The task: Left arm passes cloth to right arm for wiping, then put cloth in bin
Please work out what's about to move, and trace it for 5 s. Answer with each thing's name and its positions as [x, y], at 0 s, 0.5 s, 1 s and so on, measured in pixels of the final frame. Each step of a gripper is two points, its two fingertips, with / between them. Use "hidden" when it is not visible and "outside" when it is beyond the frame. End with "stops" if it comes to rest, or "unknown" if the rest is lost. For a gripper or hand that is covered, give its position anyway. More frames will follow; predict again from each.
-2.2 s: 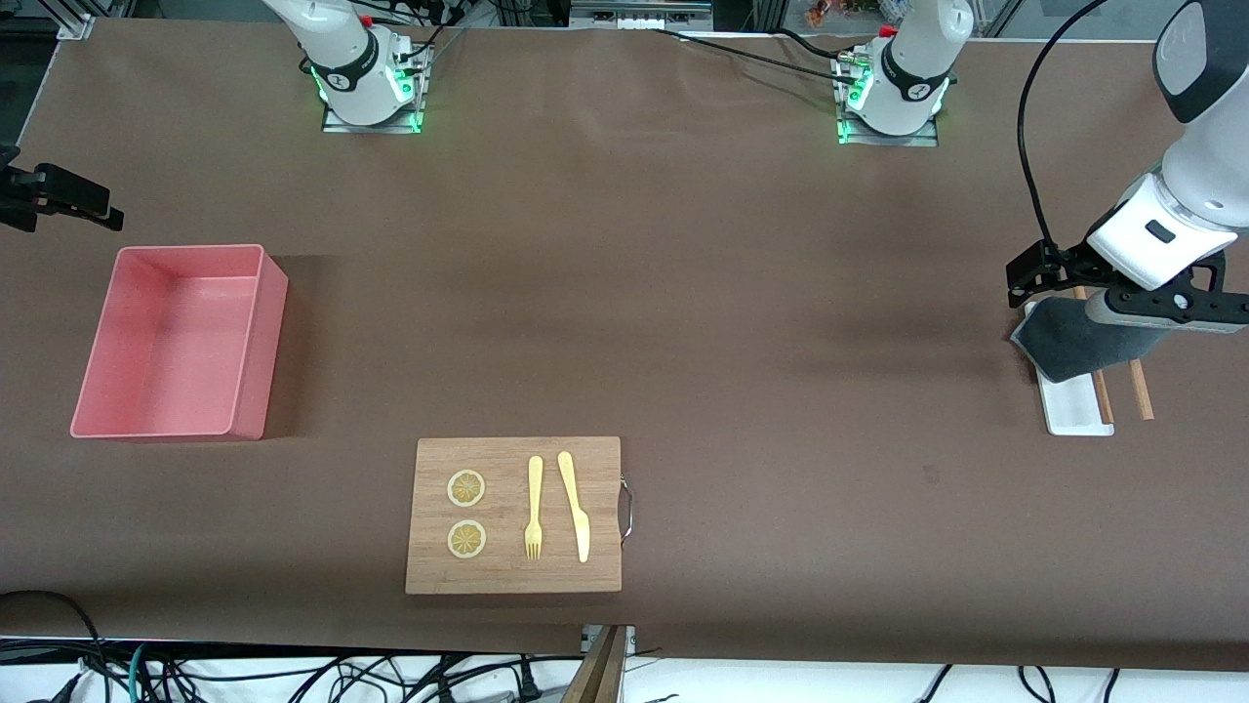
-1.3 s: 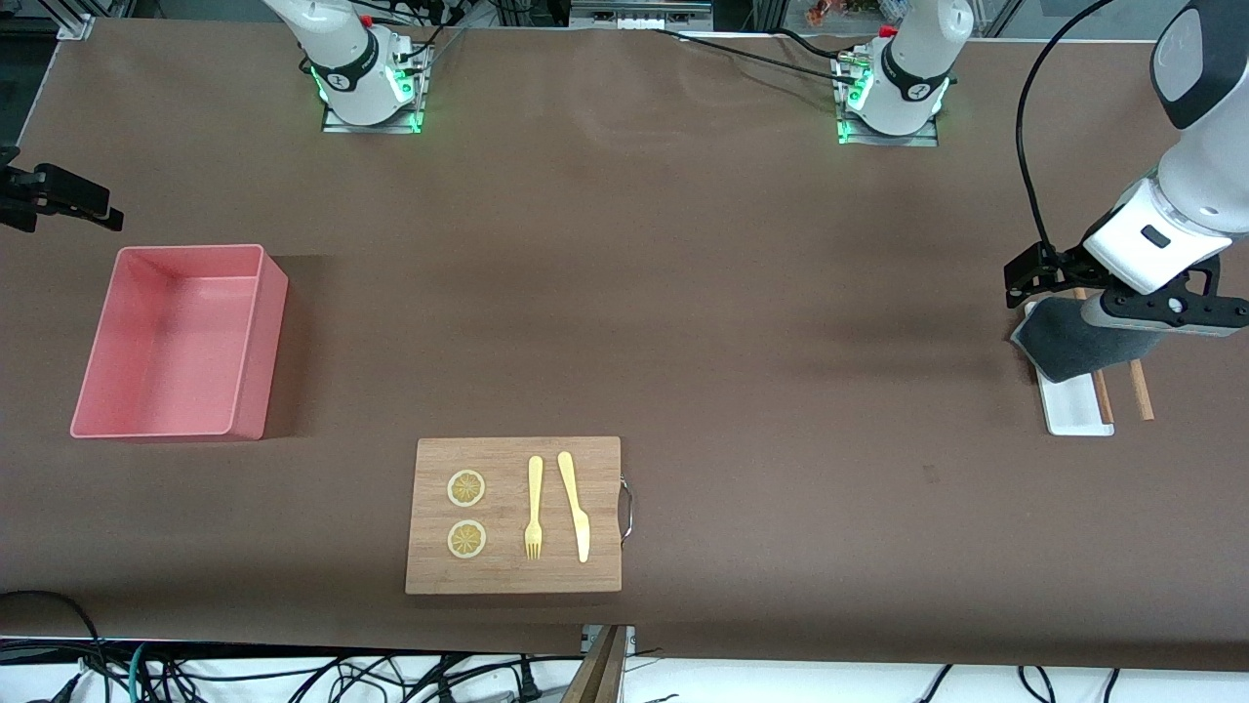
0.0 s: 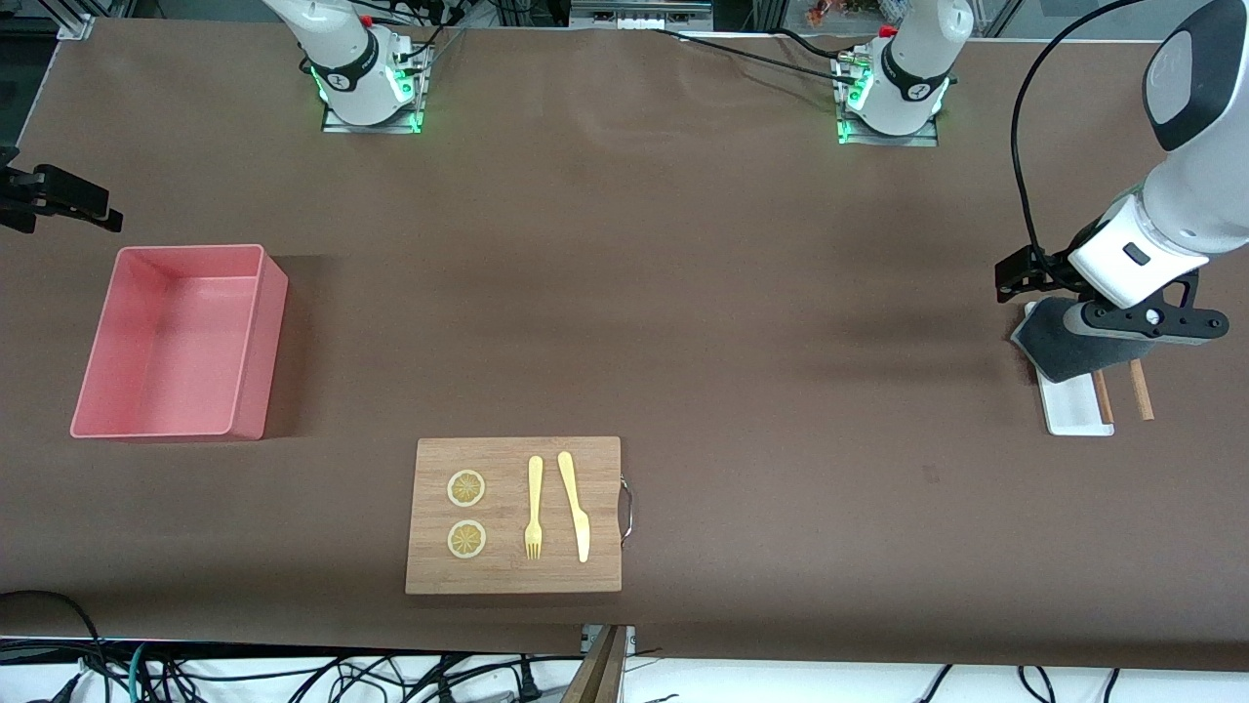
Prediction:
dark grey cloth: [1089, 336] [1089, 336] [1089, 336] [1089, 336] [1089, 336] [1089, 336] [1089, 336] [1088, 337] [1084, 340] [1081, 344] [996, 360]
robot's left gripper: [1001, 295]/[1076, 302] [999, 283]/[1072, 289] [1028, 277]/[1093, 280] [1133, 260]/[1194, 283] [1226, 253]/outside [1195, 278]/[1226, 325] [1174, 289]/[1201, 335] [1155, 300]/[1174, 338] [1158, 318]/[1160, 322] [1169, 325]/[1170, 327] [1057, 345]/[1057, 347]
robot's right gripper: [36, 225]/[116, 224] [36, 225]/[116, 224] [36, 225]/[116, 224] [36, 225]/[116, 224] [36, 225]/[116, 225] [36, 225]/[116, 225] [36, 225]/[116, 225] [42, 230]/[121, 229] [46, 233]/[125, 232] [68, 247]/[144, 245] [131, 283]/[203, 277]

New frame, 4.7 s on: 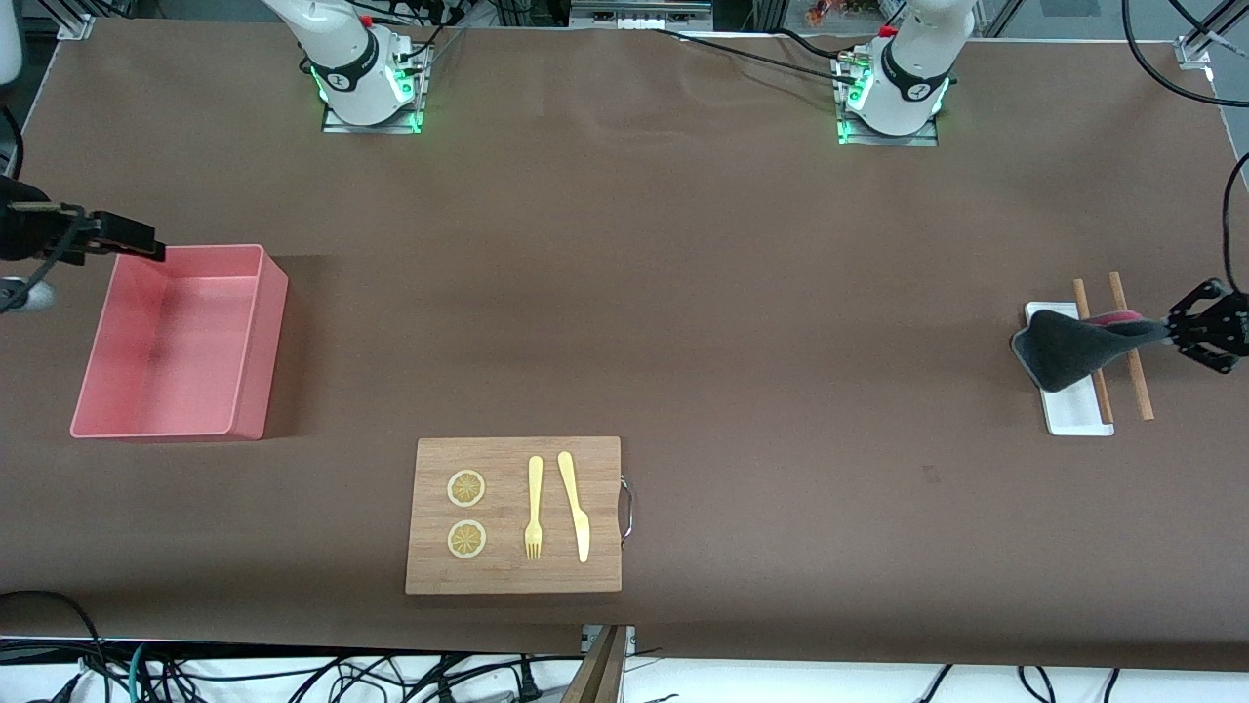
dark grey cloth: [1079, 346] [935, 371] [758, 383] [601, 369] [562, 362] [548, 351] [550, 364] [559, 364] [567, 363] [566, 368] [574, 361]
robot's left gripper: [1141, 332]/[1141, 333] [987, 347]/[987, 348] [770, 351]/[770, 353] [595, 324]/[596, 326] [540, 305]/[541, 307] [535, 304]/[535, 306] [535, 304]/[535, 306] [537, 307]/[537, 309] stops
robot's right gripper: [85, 256]/[159, 253] [159, 298]/[229, 297] [266, 331]/[324, 343] [355, 353]/[401, 380] [399, 357]/[435, 393] [424, 352]/[452, 396] [447, 342]/[466, 395] [487, 346]/[503, 401] [506, 341]/[525, 395] [524, 331]/[543, 378] [538, 342]/[540, 347]

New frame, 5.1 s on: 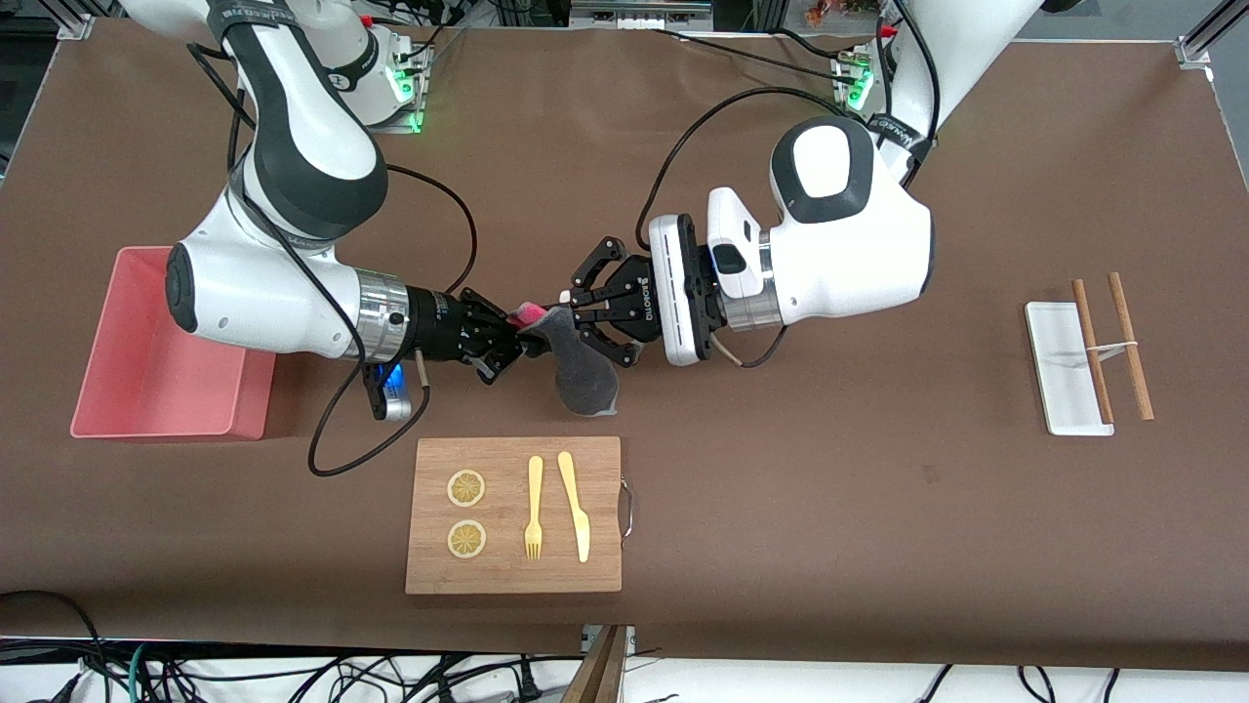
dark grey cloth: [576, 359] [556, 358] [503, 376] [513, 362] [509, 342] [491, 338] [441, 336] [382, 336] [404, 336] [449, 336] [490, 337]
robot's left gripper: [541, 313]/[541, 315] [541, 312]/[541, 316] [540, 287]/[549, 342] [568, 281]/[585, 369] [678, 350]/[703, 435] [893, 393]/[927, 471] [992, 397]/[1032, 471] [1069, 392]/[1122, 464] [1077, 343]/[1141, 404] [1055, 267]/[1127, 303] [1025, 262]/[1103, 281]
robot's right gripper: [538, 344]/[539, 345] [519, 349]/[519, 350] [477, 345]/[478, 346] [460, 324]/[461, 325] [484, 294]/[485, 295] [436, 292]/[437, 293] [338, 312]/[339, 313] [278, 324]/[278, 324] [342, 343]/[343, 343] [425, 353]/[426, 354] [517, 352]/[518, 352]

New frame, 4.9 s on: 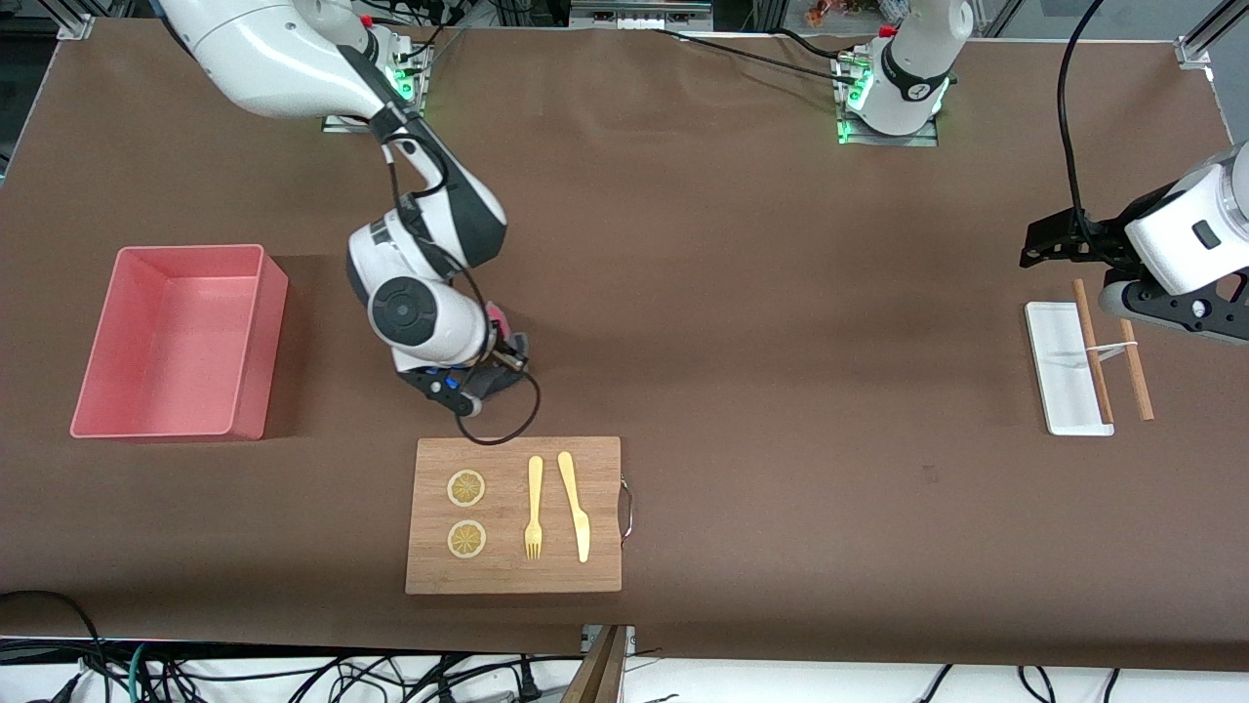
dark grey cloth: [488, 336] [502, 346] [516, 357] [419, 363] [346, 363] [246, 307] [129, 282] [172, 302] [195, 316] [201, 325] [205, 330]
robot's right gripper: [505, 352]/[506, 353] [544, 354]/[545, 354] [443, 352]/[444, 353] [337, 349]/[338, 350] [273, 341]/[275, 341] [155, 260]/[157, 260] [29, 230]/[31, 230] [93, 271]/[94, 271] [157, 305]/[158, 305] [179, 342]/[183, 341] [125, 355]/[171, 352]

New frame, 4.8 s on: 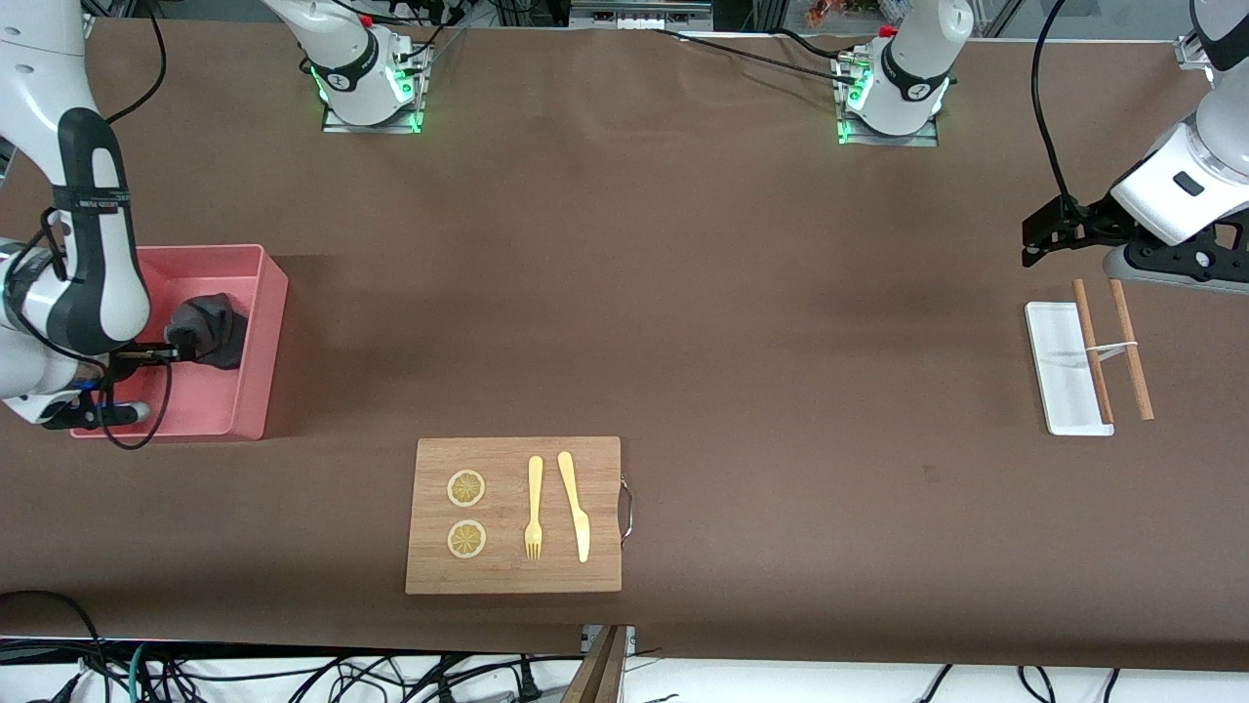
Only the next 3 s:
robot's right gripper: [163, 353]/[188, 352] [68, 317]/[135, 311] [29, 252]/[110, 238] [27, 243]/[112, 228] [79, 199]/[160, 201] [76, 197]/[157, 197] [62, 195]/[142, 196]

